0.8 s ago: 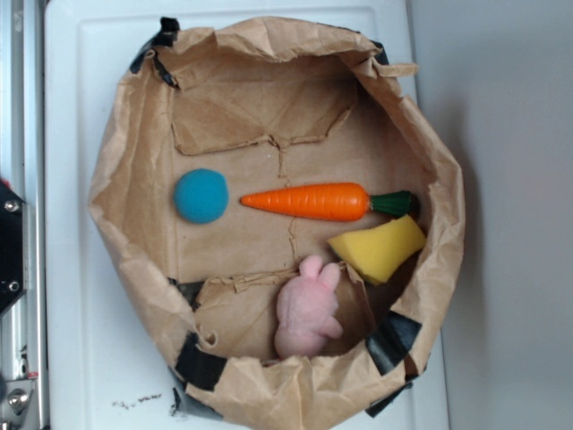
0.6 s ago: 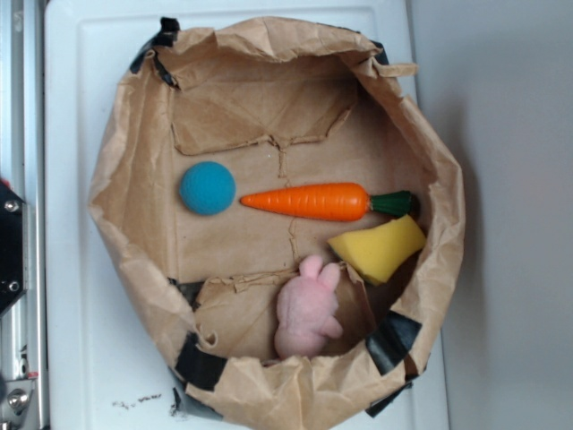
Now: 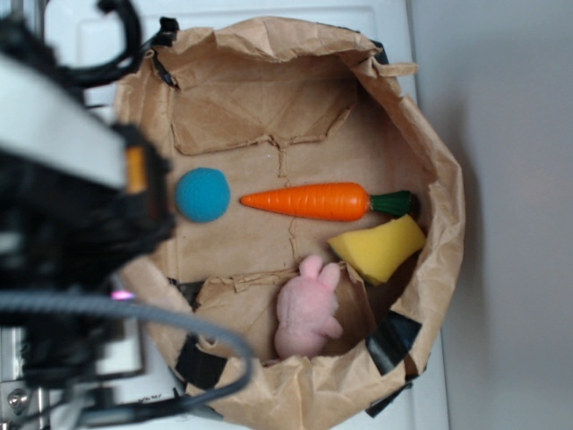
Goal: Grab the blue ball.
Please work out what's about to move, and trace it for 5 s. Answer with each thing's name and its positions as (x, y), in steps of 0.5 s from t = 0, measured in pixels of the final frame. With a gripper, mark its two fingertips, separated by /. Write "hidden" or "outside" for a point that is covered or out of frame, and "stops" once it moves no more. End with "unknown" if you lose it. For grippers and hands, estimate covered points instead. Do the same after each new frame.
orange toy carrot: (328, 202) (328, 202) (328, 202) (328, 202) (328, 202) (325, 197) (324, 195) (324, 195) (324, 195) (326, 192) (321, 192)
yellow sponge: (378, 249) (378, 249) (378, 249) (378, 249) (379, 247) (377, 239) stops
black robot gripper: (100, 134)/(112, 314) (147, 127)/(157, 302) (212, 122)/(219, 282) (243, 118)/(243, 253) (198, 112)/(189, 239) (168, 118)/(158, 230) (187, 121)/(177, 234) (214, 121)/(207, 239) (243, 136)/(236, 241) (273, 147)/(266, 244) (276, 145)/(268, 249)

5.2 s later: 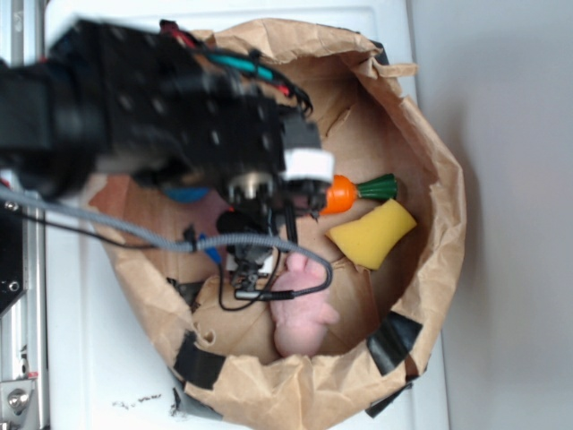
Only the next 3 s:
blue ball: (186, 176) (201, 188) hidden (204, 191) hidden hidden hidden
orange toy carrot: (314, 196) (314, 196) (314, 196) (315, 196) (320, 193) (323, 184) (333, 188)
black robot gripper: (261, 139)/(251, 253) (247, 120)/(234, 235) (211, 120)/(200, 228) (192, 133)/(184, 239) (210, 146)/(202, 246) (228, 160)/(218, 250) (228, 172)/(224, 235)

